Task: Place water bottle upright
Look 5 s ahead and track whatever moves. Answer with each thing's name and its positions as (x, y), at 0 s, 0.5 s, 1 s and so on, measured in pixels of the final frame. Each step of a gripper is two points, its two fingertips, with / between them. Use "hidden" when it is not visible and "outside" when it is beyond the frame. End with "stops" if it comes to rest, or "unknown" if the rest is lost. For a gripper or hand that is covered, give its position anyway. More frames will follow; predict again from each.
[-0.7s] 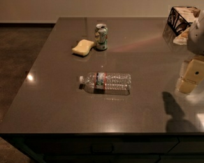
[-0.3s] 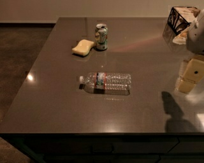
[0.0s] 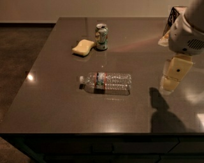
clear plastic water bottle: (106, 81) (106, 81) (106, 81) (106, 81) (106, 81) (106, 81) (106, 81) (108, 81) (109, 80) (109, 77) (109, 70)
robot gripper: (165, 93)/(160, 43) (139, 95)/(136, 49) (121, 98)/(119, 55) (109, 103)/(109, 61) (103, 106)/(104, 64) (99, 107)/(100, 66) (95, 107)/(97, 66) (97, 99)/(98, 68) (98, 91)/(100, 71) (98, 83)/(100, 69) (98, 74)/(100, 61)

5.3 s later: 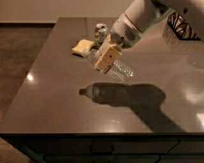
clear plastic water bottle: (109, 65) (109, 62) (108, 59) (109, 59) (108, 60) stops
robot gripper: (98, 68)/(100, 56) (97, 62)/(100, 50) (97, 57)/(101, 46) (99, 55)/(103, 45) (99, 56)/(103, 46) (100, 57)/(104, 47) (102, 58)/(106, 48) (103, 58)/(107, 48) stops

